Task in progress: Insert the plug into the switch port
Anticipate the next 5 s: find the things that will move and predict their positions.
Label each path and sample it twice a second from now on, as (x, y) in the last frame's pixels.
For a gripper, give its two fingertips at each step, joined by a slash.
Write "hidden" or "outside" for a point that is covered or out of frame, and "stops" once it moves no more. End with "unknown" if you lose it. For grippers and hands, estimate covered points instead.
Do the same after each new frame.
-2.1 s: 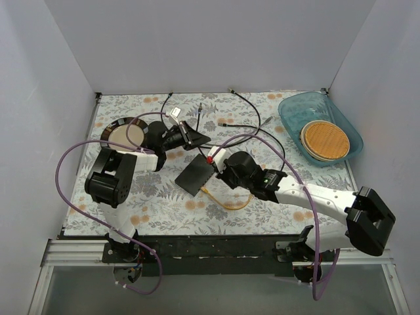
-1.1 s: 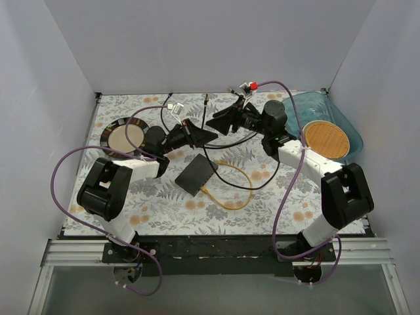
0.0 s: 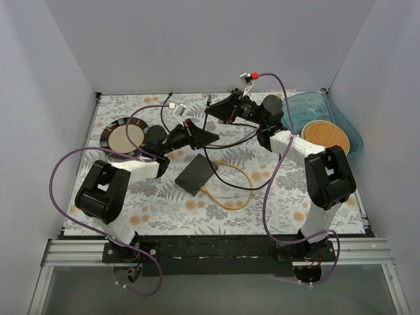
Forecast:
long black network cable: (241, 149) (247, 148) (253, 148) (260, 158) (262, 162) stops
robot's left gripper: (219, 136)/(219, 136) (215, 133)/(221, 137) (203, 121)/(214, 126) (203, 125)/(215, 126) (217, 130)/(223, 130) (223, 132)/(224, 132) (222, 131)/(224, 131) (222, 129)/(224, 129) (223, 129)/(224, 129) (222, 128)/(224, 129) (208, 125)/(223, 126)
robot's right gripper: (206, 109)/(206, 108) (210, 105)/(210, 105) (228, 106)/(228, 106) (230, 136)/(230, 136) (222, 144)/(222, 144) (221, 144)/(221, 143) (221, 146)/(230, 139) (220, 144)/(224, 140) (220, 143)/(222, 142) (221, 140)/(221, 140) (227, 141)/(227, 141)

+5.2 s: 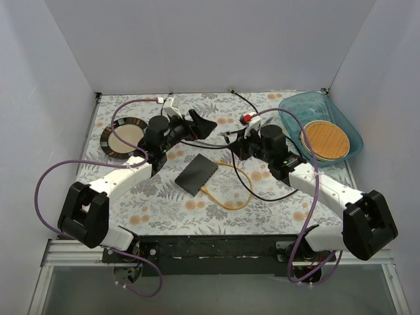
long black network cable: (264, 163) (267, 170) (269, 173) (268, 174) (266, 174) (265, 175) stops
robot's left gripper: (200, 123)/(216, 123) (182, 133)/(201, 129) (173, 145)/(192, 139) (177, 149)/(195, 144) (179, 152)/(196, 148) (183, 158)/(197, 154) (186, 161)/(198, 158) (188, 162)/(198, 159) stops
robot's right gripper: (229, 145)/(229, 145) (226, 163)/(226, 163) (227, 179)/(227, 179) (233, 177)/(233, 177) (221, 184)/(221, 184) (218, 188)/(218, 188) (216, 192)/(216, 192) (215, 191)/(215, 191) stops

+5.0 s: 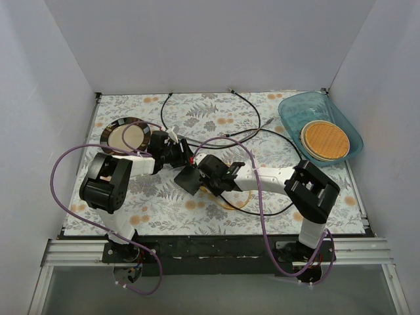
robot's left gripper: (191, 162)/(199, 160) (191, 161)/(199, 158) (192, 162)/(200, 159) (192, 163)/(201, 160) (193, 163)/(201, 160) (192, 163)/(201, 160) (192, 163)/(201, 160) (189, 164)/(204, 159) (181, 168)/(198, 161) (170, 118)/(190, 112) (171, 122)/(190, 114)
robot's right gripper: (213, 190)/(213, 190) (212, 188)/(212, 188) (214, 186)/(214, 186) (214, 187)/(214, 187) (214, 187)/(214, 187) (213, 186)/(213, 186) (213, 185)/(213, 185) (212, 185)/(212, 185) (205, 184)/(213, 176) (215, 152)/(231, 144) (212, 135)/(228, 126)

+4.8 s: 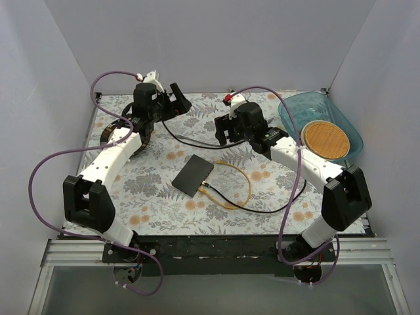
grey network cable: (227, 136) (227, 136) (227, 136) (227, 137) (228, 139) (241, 131) (282, 96) (256, 166) (251, 173) (251, 172) (251, 169)
robot's left gripper: (170, 111)/(190, 104) (171, 127)/(190, 118) (171, 128)/(189, 120) (167, 128)/(186, 120) (166, 128)/(185, 119) (165, 129)/(183, 120) (167, 129)/(185, 121) (181, 134)/(195, 129) (197, 139)/(202, 137) (201, 142)/(206, 141) (207, 144)/(210, 143)
robot's right gripper: (216, 135)/(232, 127) (204, 137)/(218, 128) (194, 136)/(206, 129) (195, 141)/(204, 136) (199, 141)/(199, 141) (214, 124)/(214, 124) (280, 66)/(280, 66) (231, 166)/(231, 166) (223, 168)/(223, 168) (223, 164)/(223, 164) (226, 159)/(226, 159)

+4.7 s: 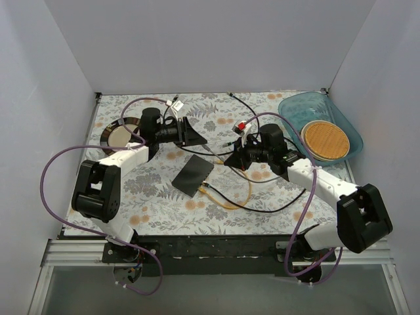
grey network cable: (251, 171) (251, 168) (251, 165) (250, 165) (250, 165) (253, 168) (254, 171) (255, 176) (256, 182) (257, 188) (255, 189)
robot's left gripper: (204, 142)/(207, 141) (209, 143)/(209, 143) (211, 142)/(212, 142) (211, 142)/(212, 142) (211, 141)/(212, 141) (187, 135)/(203, 132) (186, 130)/(201, 129) (185, 133)/(201, 131) (179, 147)/(195, 141) (181, 154)/(194, 150) (182, 156)/(194, 153)
robot's right gripper: (224, 162)/(224, 162) (227, 158)/(227, 158) (211, 145)/(218, 137) (211, 150)/(216, 145) (214, 146)/(214, 146) (219, 152)/(219, 152) (218, 162)/(218, 162) (216, 166)/(216, 166) (220, 180)/(220, 180) (219, 185)/(219, 185) (217, 186)/(217, 186)

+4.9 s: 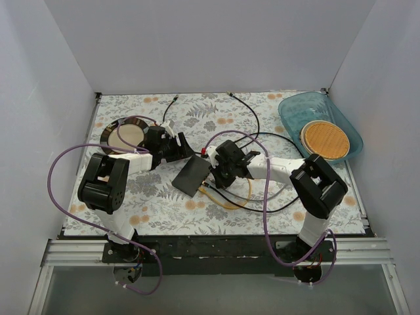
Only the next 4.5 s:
black network switch: (193, 175) (192, 175) (192, 175) (191, 175) (188, 173) (187, 172) (185, 171) (184, 169) (182, 166) (180, 163)
yellow network cable: (228, 187) (228, 187) (228, 187) (228, 186) (226, 185) (224, 184) (223, 183) (220, 182) (218, 180) (216, 179)
grey network cable: (255, 189) (254, 189) (253, 189) (252, 189) (250, 187) (249, 186) (249, 186) (247, 185) (246, 184) (244, 183)
robot's right gripper: (217, 186)/(217, 186) (216, 184)/(216, 184) (215, 185)/(215, 185) (214, 184)/(214, 184) (212, 181)/(212, 181) (210, 179)/(210, 179) (209, 178)/(209, 178) (206, 176)/(206, 176) (204, 175)/(204, 175) (201, 173)/(201, 173)

